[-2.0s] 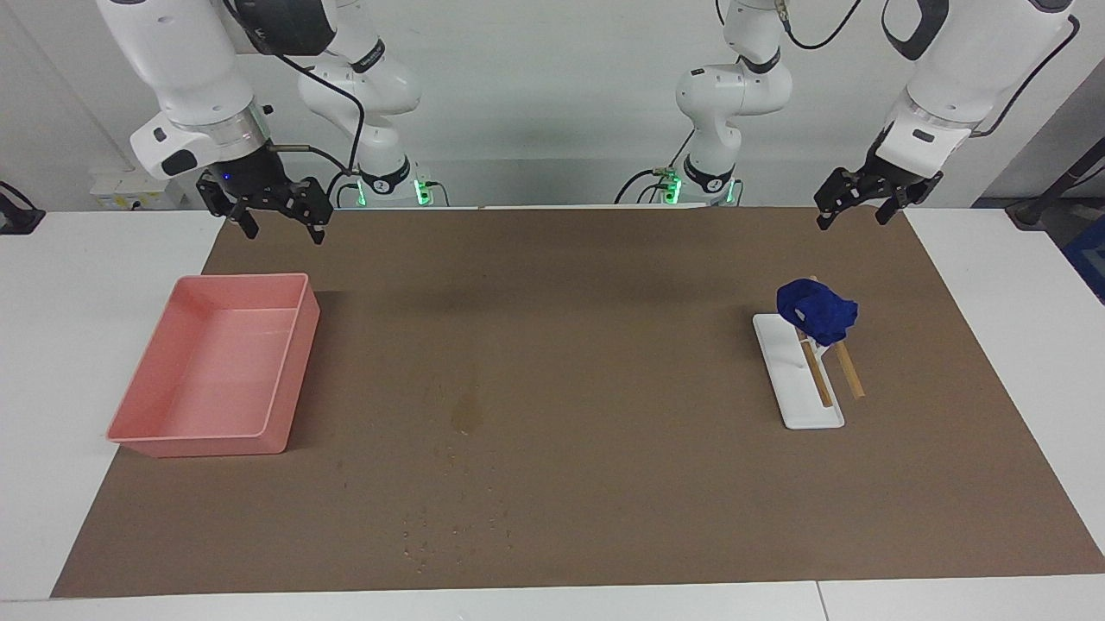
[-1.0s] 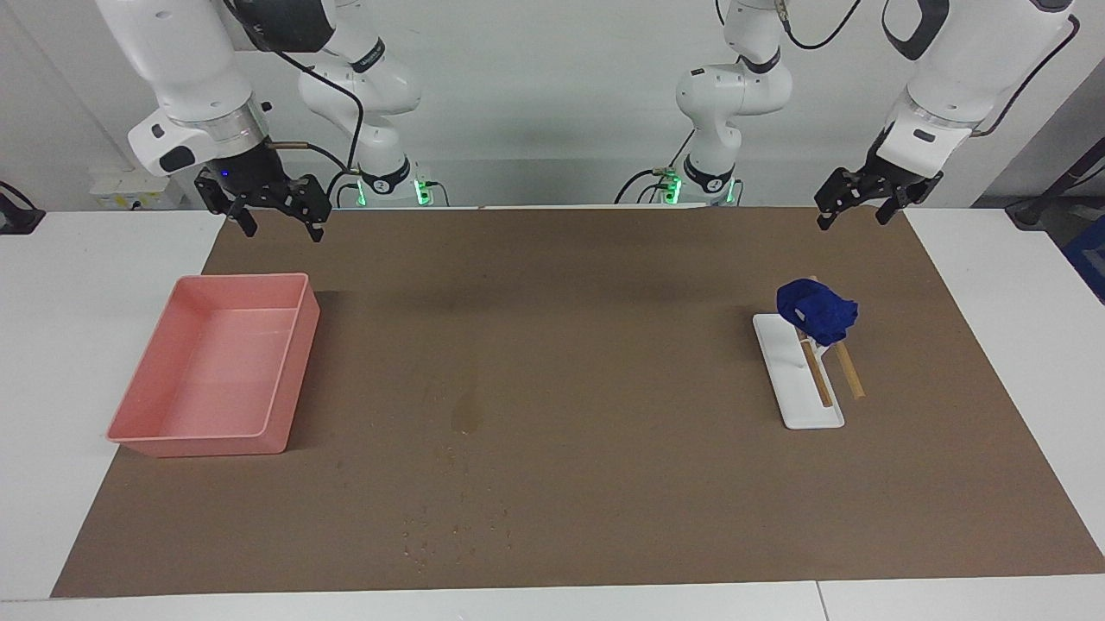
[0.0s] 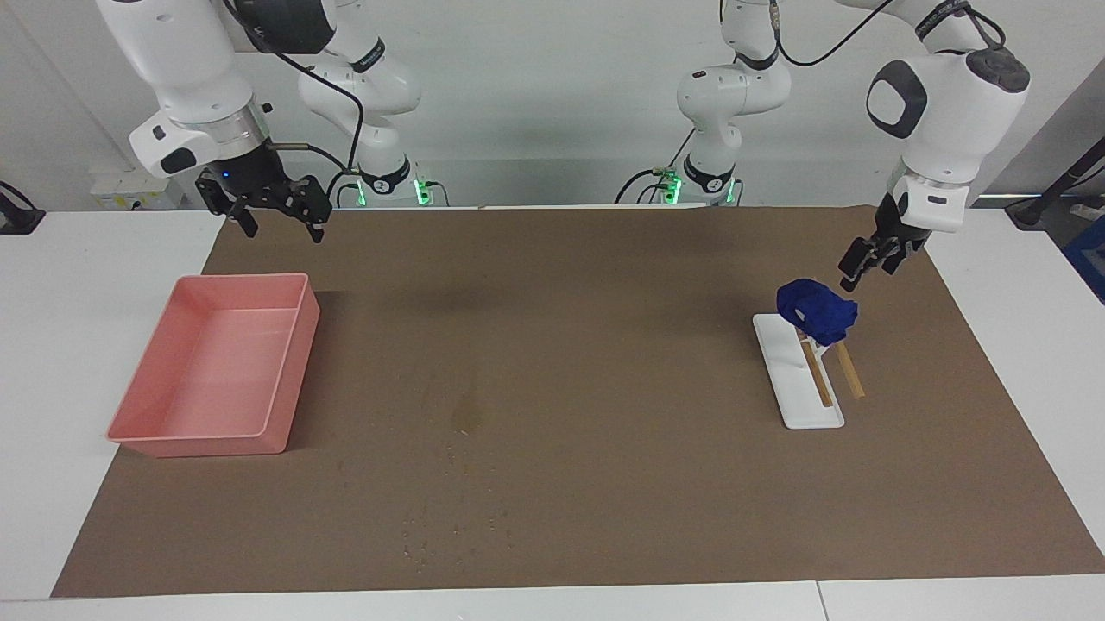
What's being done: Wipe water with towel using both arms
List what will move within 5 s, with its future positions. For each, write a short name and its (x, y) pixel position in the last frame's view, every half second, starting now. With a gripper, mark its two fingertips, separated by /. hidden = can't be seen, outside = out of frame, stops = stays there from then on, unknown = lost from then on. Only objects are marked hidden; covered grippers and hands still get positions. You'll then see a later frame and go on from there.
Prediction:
blue towel: (817, 310) (817, 310) (817, 310) (815, 310) (817, 306) (781, 298) (721, 286) (644, 267) (571, 242) (530, 220) (530, 219)
robot's left gripper: (850, 287)/(888, 270) (846, 314)/(870, 289) (834, 325)/(854, 298) (839, 322)/(844, 314) (842, 313)/(846, 307) (819, 303)/(822, 296) (733, 289)/(734, 282) (641, 261)/(640, 254) (556, 230)/(553, 223) (546, 221)/(543, 215) (546, 219)/(543, 213)
robot's right gripper: (255, 232)/(317, 237) (256, 232)/(317, 237) (257, 231)/(318, 237) (257, 231)/(318, 237) (257, 230)/(318, 236) (257, 230)/(318, 236) (307, 232)/(357, 247) (426, 235)/(454, 263) (493, 229)/(510, 264) (506, 223)/(527, 256) (513, 233)/(524, 252)

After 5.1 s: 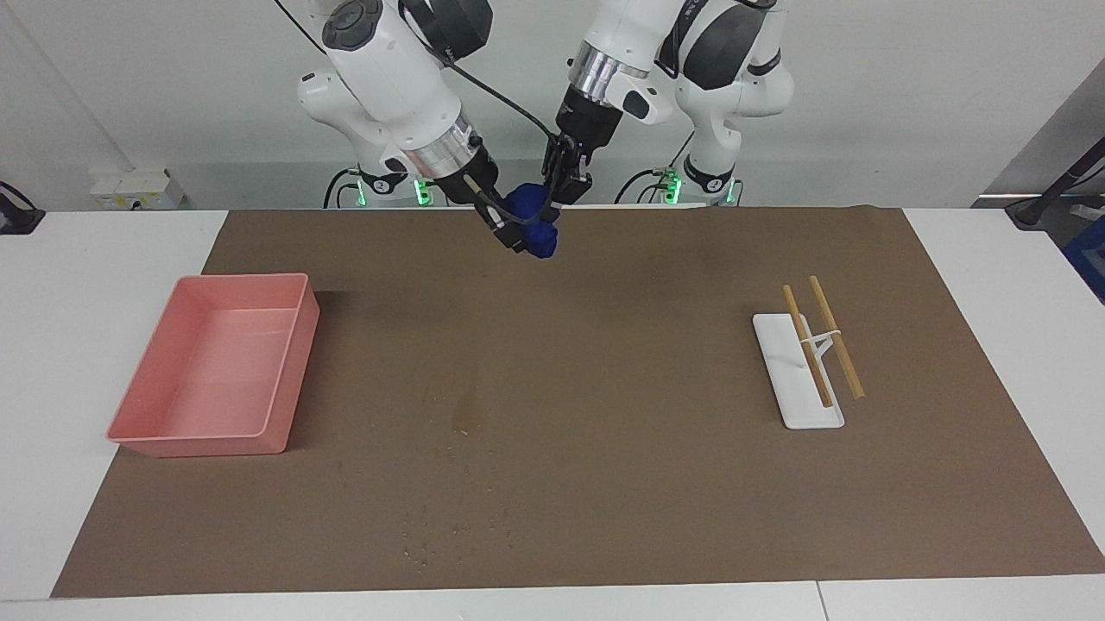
blue towel: (530, 219) (528, 219) (524, 221) (501, 233) (462, 314) (447, 406) (450, 457) (454, 488) (453, 467) (449, 420) (455, 383)
robot's left gripper: (546, 219)/(543, 213) (546, 219)/(543, 212) (549, 223)/(542, 205) (571, 225)/(571, 192) (706, 231)/(719, 197) (837, 225)/(867, 202) (875, 221)/(922, 208) (864, 253)/(916, 244) (861, 245)/(912, 235) stops
robot's right gripper: (513, 236)/(522, 251) (515, 242)/(518, 247) (512, 243)/(515, 248) (493, 253)/(495, 258) (438, 325)/(440, 330) (421, 439)/(423, 444) (422, 506)/(425, 511) (442, 503)/(446, 507) (435, 482)/(439, 486) (433, 430)/(438, 434) (442, 391)/(447, 394)

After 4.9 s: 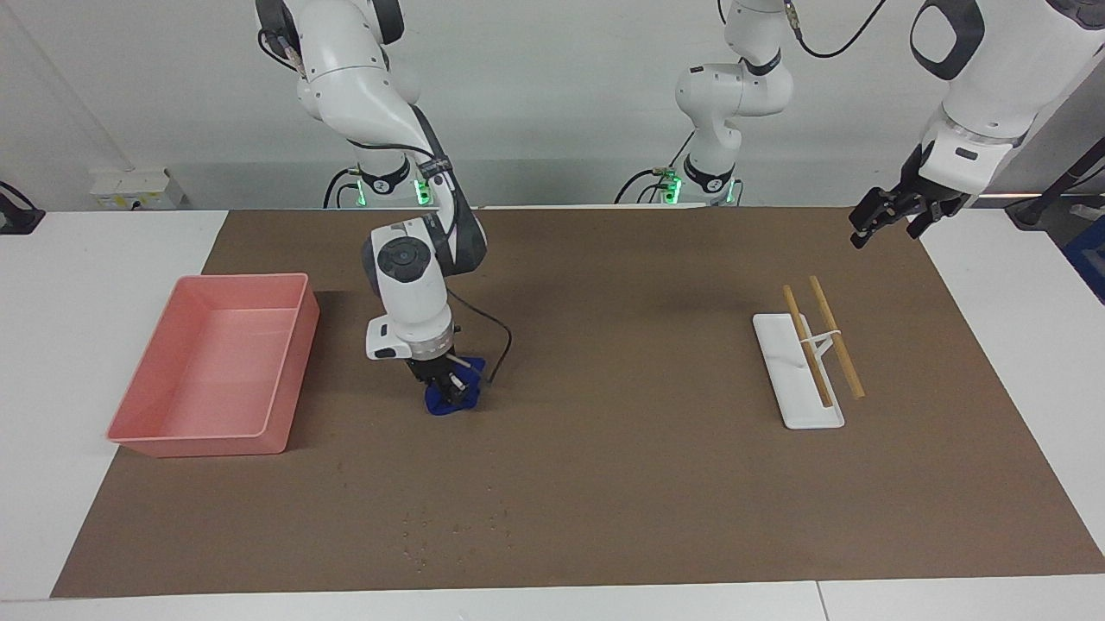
blue towel: (454, 386) (456, 374) (450, 373) (413, 373) (384, 377) (293, 365) (258, 347) (241, 339) stops
robot's left gripper: (860, 243)/(912, 234) (859, 244)/(911, 234) (857, 244)/(909, 234) (851, 243)/(904, 234) (852, 242)/(905, 233) (852, 242)/(905, 233) (851, 242)/(904, 233) (850, 242)/(902, 233) (846, 242)/(899, 233) (836, 242)/(890, 234) (836, 242)/(889, 234)
robot's right gripper: (441, 397)/(446, 400) (444, 385)/(449, 388) (432, 386)/(437, 389) (400, 392)/(403, 393) (365, 359)/(365, 359) (245, 335)/(245, 335) (175, 303)/(175, 303) (179, 296)/(179, 296) (186, 302)/(186, 302) (188, 297)/(204, 302) (163, 276)/(215, 290)

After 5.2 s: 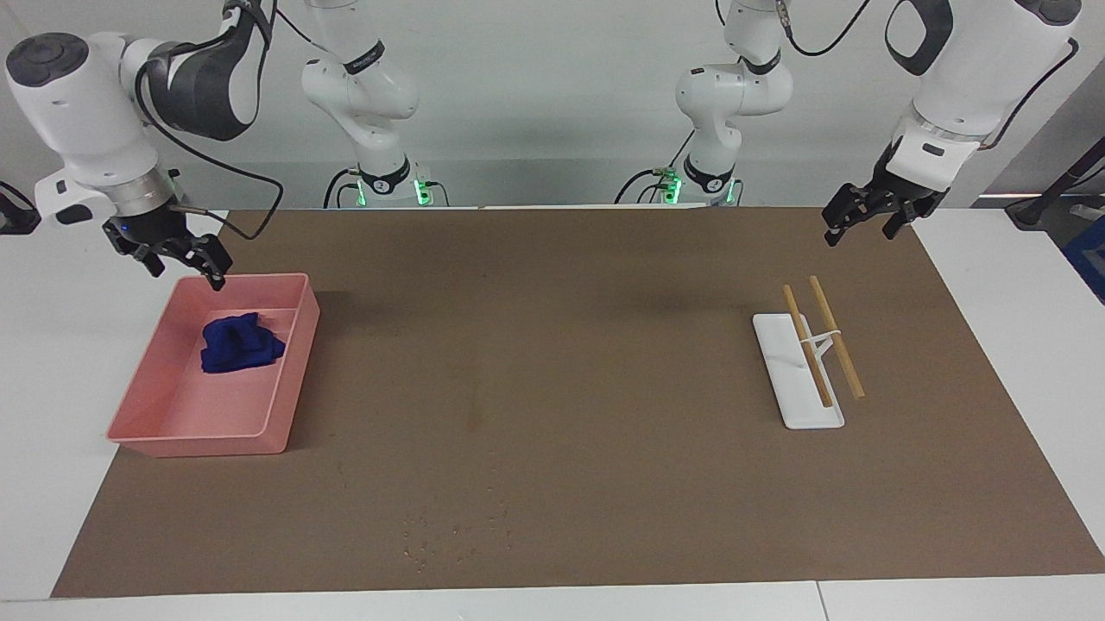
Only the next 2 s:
robot's right gripper: (160, 271)/(217, 284) (224, 250)/(287, 261) (251, 225)/(312, 237) (247, 225)/(307, 236) unknown

